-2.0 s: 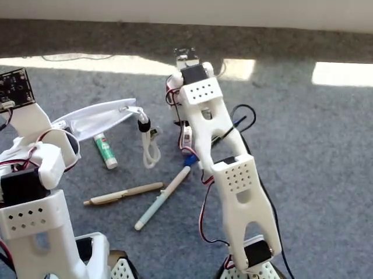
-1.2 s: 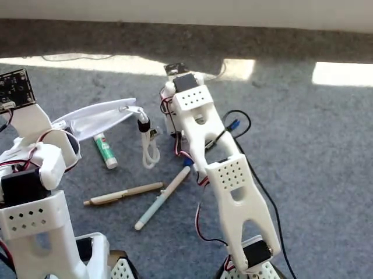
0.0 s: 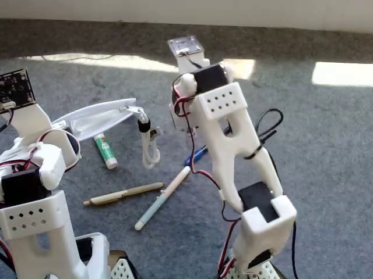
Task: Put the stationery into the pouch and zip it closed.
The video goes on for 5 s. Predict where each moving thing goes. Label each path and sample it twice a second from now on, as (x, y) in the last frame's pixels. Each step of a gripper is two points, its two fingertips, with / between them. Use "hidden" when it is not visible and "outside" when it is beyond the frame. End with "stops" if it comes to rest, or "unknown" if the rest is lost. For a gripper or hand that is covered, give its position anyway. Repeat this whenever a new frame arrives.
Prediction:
translucent white zipper pouch: (95, 120) (102, 119) (104, 121) (104, 121) (104, 121) (105, 120) (105, 118) (105, 119) (107, 121) (106, 123) (104, 124)
lilac eraser: (189, 131) (194, 124) (178, 127) (138, 131) (122, 131) (116, 120) (115, 107) (122, 107) (127, 116) (100, 124) (92, 125)
left gripper: (68, 130)/(63, 125) (74, 126)/(69, 121) (76, 127)/(72, 122) (76, 127)/(72, 122) (76, 127)/(72, 122) (77, 127)/(72, 122) (78, 126)/(74, 121) (79, 126)/(74, 121) (79, 127)/(75, 121) (78, 128)/(74, 123) (75, 128)/(71, 123)
right gripper: (182, 125)/(195, 123) (186, 120)/(200, 118) (170, 129)/(185, 124) (129, 135)/(146, 127) (113, 134)/(127, 122) (107, 122)/(121, 111) (107, 110)/(121, 100) (114, 110)/(129, 99) (119, 119)/(132, 105) (127, 121)/(151, 101) (156, 110)/(183, 95)

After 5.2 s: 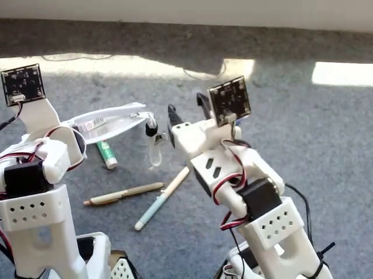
black marker with blue cap: (212, 143) (212, 143) (212, 143) (212, 143) (212, 143) (209, 140) (209, 136) (208, 135) (205, 139) (203, 143) (203, 143)
right gripper: (170, 105)/(198, 93) (203, 98)/(233, 95) (216, 105)/(247, 106) (222, 108)/(253, 110) (221, 119)/(248, 120) (220, 119)/(232, 121) (220, 113)/(227, 115) (217, 110)/(225, 112) (212, 112)/(219, 113) (206, 114)/(214, 115) (206, 113)/(214, 114)

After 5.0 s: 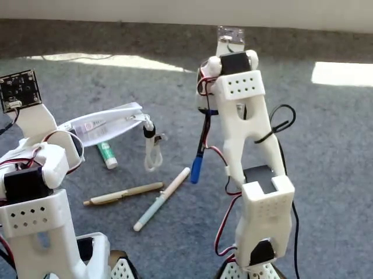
translucent white zipper pouch: (100, 126) (100, 126) (100, 126) (100, 126) (101, 126) (101, 127) (101, 127) (101, 127) (101, 127) (91, 126) (64, 124)
lilac eraser: (90, 126) (90, 126) (90, 126) (90, 126) (91, 127) (91, 127) (91, 127) (91, 127) (91, 127) (81, 127) (55, 128)
black marker with blue cap: (203, 143) (202, 152) (197, 159) (176, 160) (128, 140) (117, 124) (116, 113) (110, 117) (104, 122) (91, 125) (66, 126)
left gripper: (73, 132)/(68, 127) (73, 132)/(68, 127) (73, 132)/(68, 127) (73, 132)/(68, 127) (73, 133)/(69, 128) (73, 133)/(69, 128) (73, 133)/(69, 128) (73, 133)/(69, 128) (73, 133)/(69, 128) (63, 135)/(58, 130) (36, 139)/(31, 135)
right gripper: (206, 113)/(214, 114) (203, 117)/(211, 117) (194, 121)/(203, 120) (170, 124)/(180, 122) (125, 111)/(136, 106) (116, 107)/(128, 99) (117, 108)/(130, 98) (119, 119)/(134, 105) (122, 129)/(137, 112) (121, 139)/(139, 121) (116, 149)/(137, 135)

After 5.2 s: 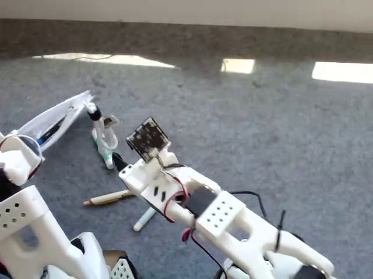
translucent white zipper pouch: (53, 123) (41, 126) (28, 129) (28, 129) (32, 128) (53, 123) (78, 118) (85, 127) (88, 131) stops
lilac eraser: (44, 128) (33, 130) (21, 133) (21, 133) (24, 132) (43, 126) (67, 121) (73, 129) (76, 132) stops
black marker with blue cap: (57, 127) (36, 137) (16, 147) (16, 147) (18, 146) (40, 135) (67, 123) (70, 131) (72, 136) stops
green and white glue stick: (104, 149) (103, 149) (102, 148) (102, 151) (124, 141) (161, 119) (190, 101) (188, 109) (184, 123) (185, 130) (184, 131)
left gripper: (25, 141)/(20, 137) (15, 145)/(10, 141) (5, 149)/(1, 145) (5, 149)/(1, 145) (8, 147)/(3, 142) (26, 139)/(21, 134) (49, 131)/(44, 126) (56, 137)/(51, 131) (60, 140)/(55, 135) stops
right gripper: (114, 153)/(136, 140) (107, 156)/(127, 144) (100, 158)/(118, 149) (100, 161)/(112, 155) (121, 149)/(133, 144) (157, 127)/(168, 123) (185, 109)/(197, 106) (183, 116)/(195, 113) (178, 126)/(191, 122) stops

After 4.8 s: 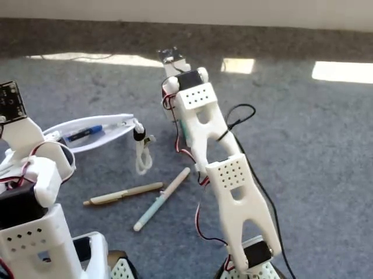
green and white glue stick: (185, 130) (182, 133) (181, 125) (178, 120) (175, 120) (172, 120) (161, 126) (143, 133) (124, 132) (106, 131) (95, 133)
right gripper: (175, 122)/(198, 117) (176, 130)/(188, 126) (173, 121)/(185, 118) (170, 117)/(183, 113) (166, 120)/(181, 114) (162, 123)/(179, 114) (148, 126)/(167, 118) (128, 129)/(148, 122) (111, 131)/(129, 121) (94, 133)/(110, 120) (84, 136)/(100, 121)

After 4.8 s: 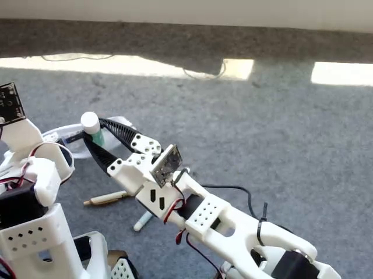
translucent white zipper pouch: (88, 138) (89, 141) (87, 136) (88, 134) (82, 135) (76, 135) stops
lilac eraser: (76, 137) (77, 139) (76, 138) (76, 137) (70, 138) (65, 140) stops
black marker with blue cap: (73, 138) (74, 140) (72, 139) (72, 138) (67, 139) (63, 140) stops
green and white glue stick: (94, 131) (96, 136) (97, 137) (97, 134) (91, 133) (86, 133) stops
pastel pink and blue pen: (162, 199) (162, 199) (162, 199) (162, 199) (162, 199) (162, 199) (162, 199) (162, 199) (166, 199) (174, 199) (181, 199)
left gripper: (59, 142)/(55, 137) (61, 144)/(56, 138) (59, 144)/(55, 138) (59, 144)/(55, 138) (54, 145)/(49, 140) (48, 146)/(43, 141) stops
right gripper: (83, 134)/(99, 119) (85, 138)/(100, 124) (97, 148)/(118, 120) (135, 116)/(161, 99) (151, 138)/(179, 126) (167, 161)/(196, 153) (170, 179)/(199, 176) (167, 182)/(191, 182) (170, 181)/(186, 182) (175, 176)/(188, 176) (180, 171)/(189, 172)

